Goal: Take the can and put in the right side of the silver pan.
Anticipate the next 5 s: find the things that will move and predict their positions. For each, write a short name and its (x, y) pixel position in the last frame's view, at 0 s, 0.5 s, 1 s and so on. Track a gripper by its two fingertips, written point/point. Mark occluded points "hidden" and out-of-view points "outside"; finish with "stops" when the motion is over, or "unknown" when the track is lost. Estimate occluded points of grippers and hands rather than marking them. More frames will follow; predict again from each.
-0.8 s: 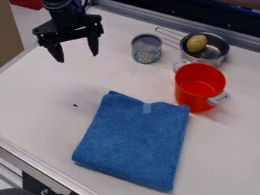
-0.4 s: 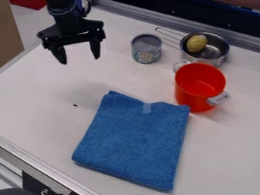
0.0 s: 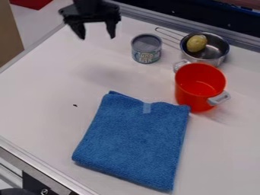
tuna fish can: (146, 48) (146, 48) (146, 48) (146, 48) (146, 48) (139, 55) (123, 61) (108, 69) (88, 74) (73, 81) (59, 92)
black robot gripper: (82, 39)/(113, 38) (117, 23)/(144, 28) (132, 21)/(157, 27) (141, 22)/(164, 28) (148, 26)/(169, 32) (140, 42)/(161, 53) (126, 51)/(145, 64) (113, 58)/(129, 72) (92, 63)/(110, 76) (73, 66)/(94, 79) (56, 74)/(80, 87)

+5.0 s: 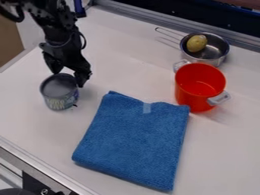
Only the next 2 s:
tuna fish can: (59, 92) (56, 104) (53, 111) stops
black robot gripper: (56, 74)/(80, 87) (50, 85)/(77, 97) (50, 83)/(79, 92) (57, 61)/(87, 67) (61, 48)/(92, 52)

